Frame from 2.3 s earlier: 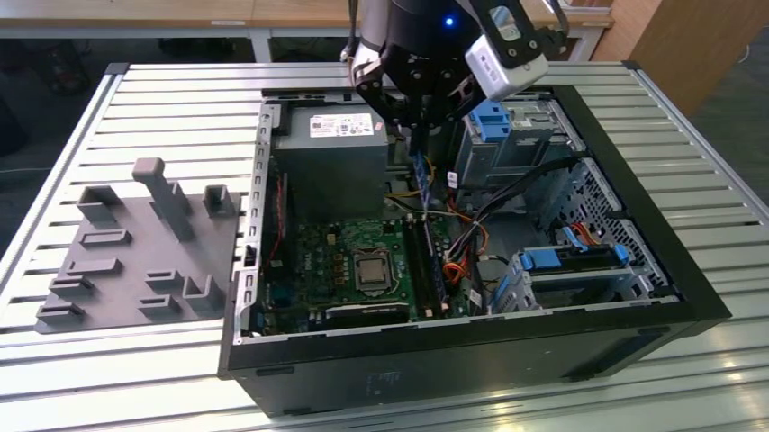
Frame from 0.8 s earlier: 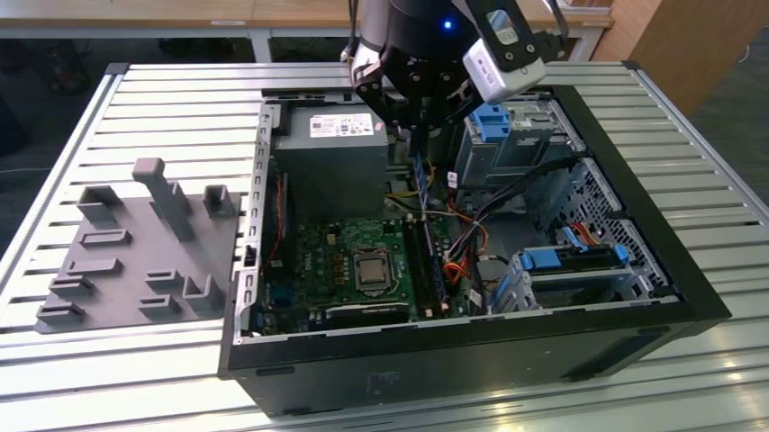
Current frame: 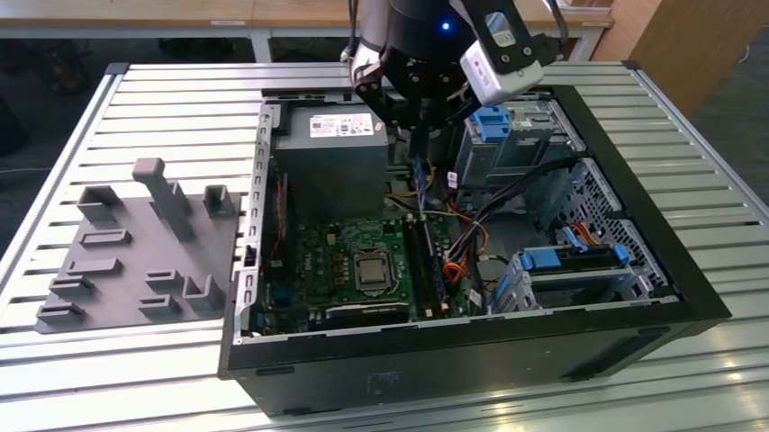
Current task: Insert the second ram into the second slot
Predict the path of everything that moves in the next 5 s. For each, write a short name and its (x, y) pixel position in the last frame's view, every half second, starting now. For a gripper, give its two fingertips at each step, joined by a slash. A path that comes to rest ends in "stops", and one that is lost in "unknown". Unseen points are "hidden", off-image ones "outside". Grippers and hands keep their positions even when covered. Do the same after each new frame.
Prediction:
blue RAM stick: (418, 170) (418, 173) (418, 175) (418, 178) (418, 181) (418, 184) (418, 185) stops
gripper: (420, 152)/(417, 152) (420, 154)/(417, 153) (420, 155)/(416, 155) (419, 158)/(416, 158) (419, 161)/(416, 161) (419, 163)/(416, 163) stops

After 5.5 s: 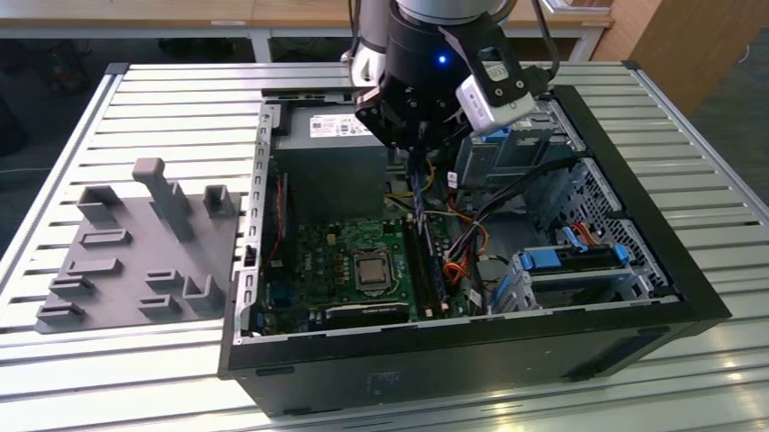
blue RAM stick: (417, 192) (417, 193) (417, 195) (417, 196) (417, 197) (417, 199) (417, 201) (417, 203) stops

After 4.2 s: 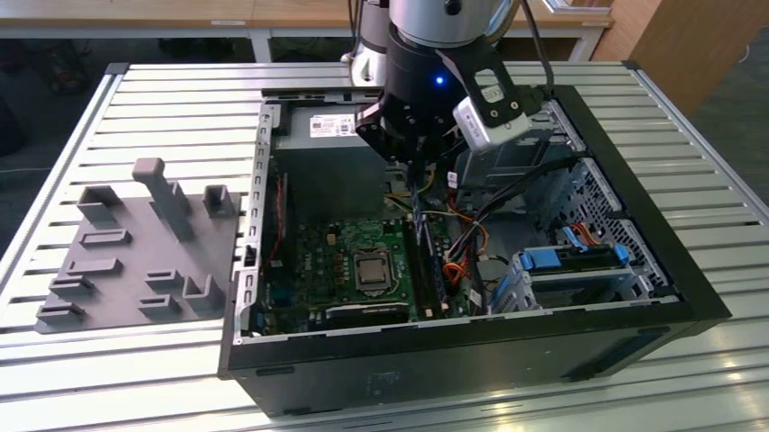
blue RAM stick: (417, 205) (417, 207) (416, 209) (416, 211) (416, 215) (416, 217) (416, 218) stops
gripper: (417, 182)/(414, 182) (417, 183)/(414, 183) (417, 185)/(413, 185) (416, 188)/(413, 188) (416, 190)/(413, 190) (416, 192)/(413, 192) (415, 193)/(412, 193) stops

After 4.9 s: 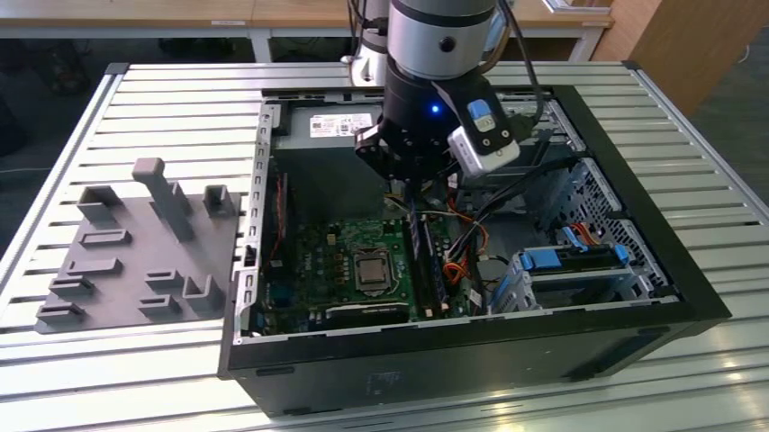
blue RAM stick: (415, 223) (415, 226) (414, 228) (413, 230) (413, 233) (412, 236) (412, 239) (412, 241) stops
gripper: (414, 198)/(411, 198) (414, 200)/(411, 200) (414, 202)/(411, 202) (414, 205)/(410, 205) (413, 207)/(410, 207) (412, 211)/(409, 211) (412, 214)/(409, 214) (412, 216)/(409, 216) stops

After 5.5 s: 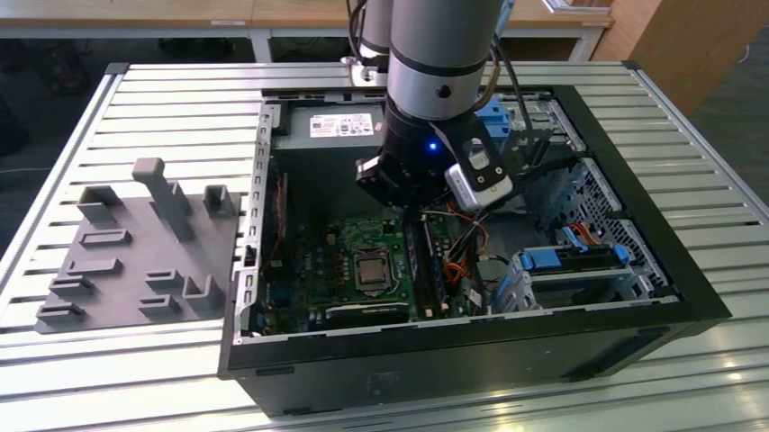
blue RAM stick: (415, 246) (415, 247) (415, 247) (415, 247) (415, 248) (415, 249) (416, 250) (417, 254) (418, 257) stops
gripper: (412, 221)/(409, 221) (412, 222)/(409, 222) (412, 222)/(409, 222) (412, 223)/(409, 223) (412, 223)/(409, 223) (413, 223)/(410, 223) (413, 225)/(410, 225) (414, 230)/(410, 230) (414, 234)/(411, 234) stops

